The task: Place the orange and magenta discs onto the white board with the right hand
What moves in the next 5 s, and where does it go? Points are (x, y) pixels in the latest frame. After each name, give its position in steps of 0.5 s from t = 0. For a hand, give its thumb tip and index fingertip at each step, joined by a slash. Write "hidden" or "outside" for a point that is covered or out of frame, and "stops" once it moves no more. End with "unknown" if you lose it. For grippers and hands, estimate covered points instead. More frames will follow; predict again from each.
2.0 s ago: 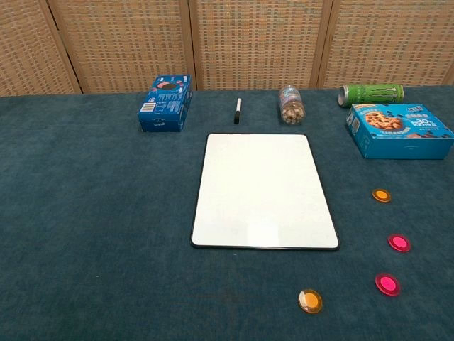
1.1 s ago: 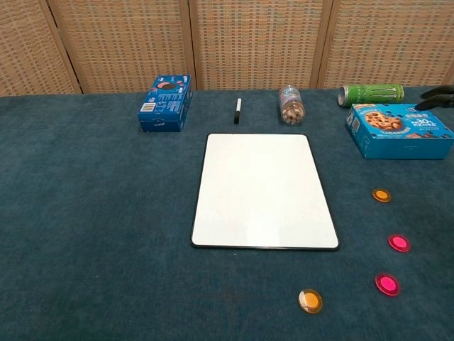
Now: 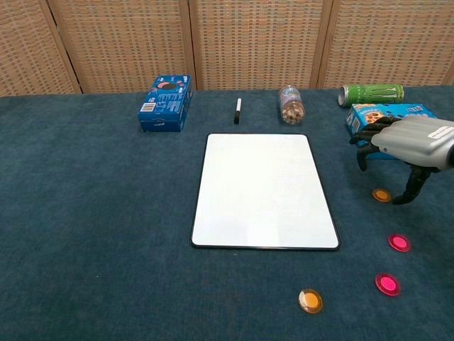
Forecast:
orange disc: (382, 195) (382, 195) (382, 195) (385, 199) (382, 195) (344, 168) (272, 158) (227, 205) stops
right robot hand: (394, 202)/(363, 169) (389, 199)/(367, 178) (392, 205)/(371, 185) (394, 204)/(379, 190) (390, 201)/(377, 186) (352, 176)/(341, 160) (285, 159)/(270, 135) (273, 184)/(231, 127) (358, 201)/(325, 164) (398, 244)/(369, 217) (397, 256)/(370, 228)

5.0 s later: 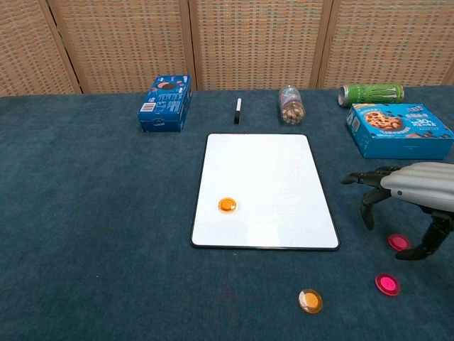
magenta disc: (399, 243) (399, 243) (399, 242) (374, 212) (323, 167) (278, 182) stops
right robot hand: (397, 256)/(370, 228) (406, 258)/(381, 232) (402, 253)/(387, 236) (377, 222)/(364, 206) (321, 175)/(314, 162) (287, 175)/(262, 127) (340, 166)/(298, 113) (425, 220)/(394, 186) (451, 271)/(415, 237) (433, 290)/(397, 254) (408, 295)/(377, 263)

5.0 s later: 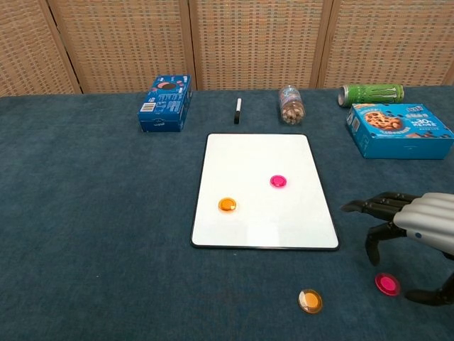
magenta disc: (387, 284) (387, 284) (387, 284) (385, 282) (363, 245) (304, 201) (290, 194) (288, 201) stops
right robot hand: (406, 295)/(375, 264) (399, 299)/(369, 268) (393, 298)/(372, 275) (389, 296)/(371, 273) (366, 258)/(350, 238) (303, 212)/(293, 196) (292, 203)/(276, 176) (307, 219)/(272, 165) (339, 256)/(306, 219) (345, 307)/(312, 277) (325, 312)/(296, 282)

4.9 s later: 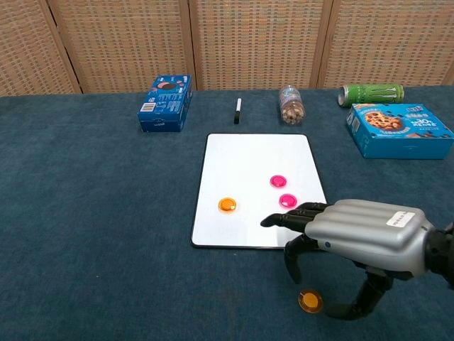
orange disc: (310, 301) (310, 301) (310, 301) (312, 303) (305, 287) (276, 239) (242, 218) (253, 215) (261, 220) (262, 224) (254, 227)
right robot hand: (328, 312)/(298, 282) (319, 312)/(292, 283) (322, 316)/(296, 288) (320, 318)/(299, 294) (311, 301)/(293, 279) (280, 251)/(266, 232) (244, 229)/(233, 214) (256, 225)/(245, 210) (264, 230)/(253, 215) (265, 234)/(254, 219) (257, 238)/(247, 222)

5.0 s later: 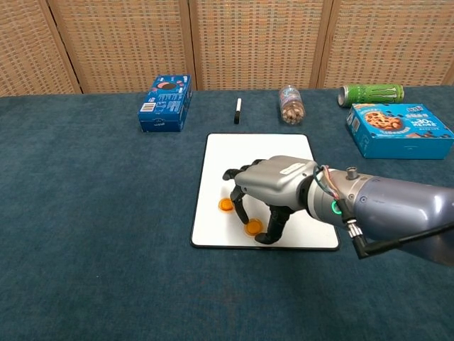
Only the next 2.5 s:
orange disc: (253, 227) (243, 227) stops
right robot hand: (257, 238)/(246, 222) (246, 238)/(236, 222) (245, 238)/(236, 222) (249, 240)/(221, 204) (287, 184)/(249, 142) outside

